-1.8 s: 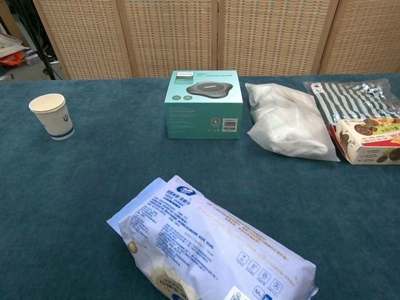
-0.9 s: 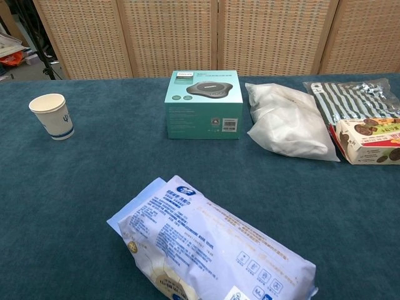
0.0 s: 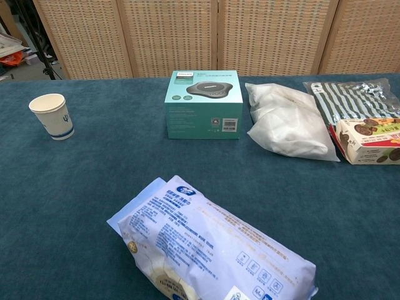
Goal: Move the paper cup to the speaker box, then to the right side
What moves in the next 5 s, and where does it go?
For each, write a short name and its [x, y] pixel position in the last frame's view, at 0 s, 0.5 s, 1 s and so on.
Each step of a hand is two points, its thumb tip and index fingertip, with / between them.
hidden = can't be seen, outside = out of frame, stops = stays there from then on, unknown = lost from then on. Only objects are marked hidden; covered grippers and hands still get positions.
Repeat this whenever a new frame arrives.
white paper cup: [53, 116] [53, 116] [53, 116] [53, 116] [53, 116] [53, 116] [52, 117] [49, 119] [55, 105] [116, 84] [194, 87]
left robot hand: outside outside [0, 114]/[20, 79] [9, 115]/[31, 80] [27, 121]/[49, 86] [41, 124]/[61, 93] [39, 121]/[57, 94] [38, 120]/[50, 96] [42, 105]/[57, 80] [99, 82]/[121, 53] [179, 84]/[202, 55]

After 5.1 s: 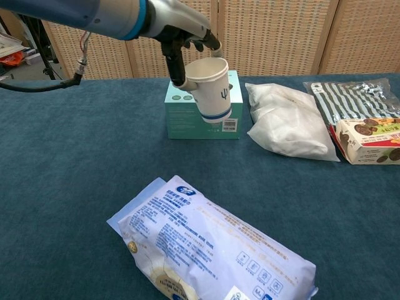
white paper cup: [209, 89] [230, 120] [231, 139] [231, 145] stops
left robot hand: [195, 86]/[218, 57] [216, 119]/[241, 91] [211, 140]/[244, 107] [223, 131]/[254, 91] [191, 87]/[220, 44] outside outside outside outside outside outside
right robot hand: outside outside outside outside outside outside outside [399, 128]/[356, 82] [284, 161]/[246, 100] [239, 168]/[207, 110] [240, 164]/[210, 109]

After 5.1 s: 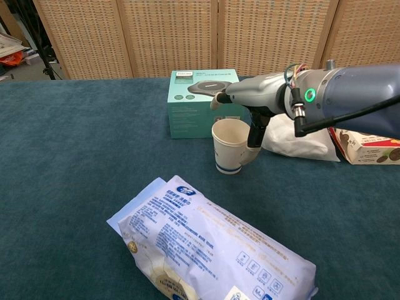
white paper cup: [231, 145] [231, 145] [231, 145] [234, 147] [243, 133] [258, 101] [308, 72] [370, 103] [393, 110] [399, 127] [399, 145]
right robot hand: [242, 163]/[212, 108] [235, 163]/[212, 116] [236, 159]/[215, 119] [238, 155]/[221, 122] [247, 139]/[231, 107] [262, 106]/[246, 73] [311, 77]/[296, 44] [374, 106]/[361, 74] [399, 111]/[387, 78] outside outside

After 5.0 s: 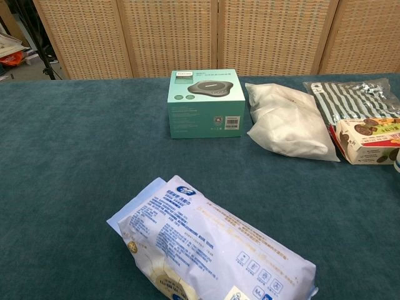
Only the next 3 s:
white paper cup: [399, 145] [399, 152] [399, 157] [397, 161] stops

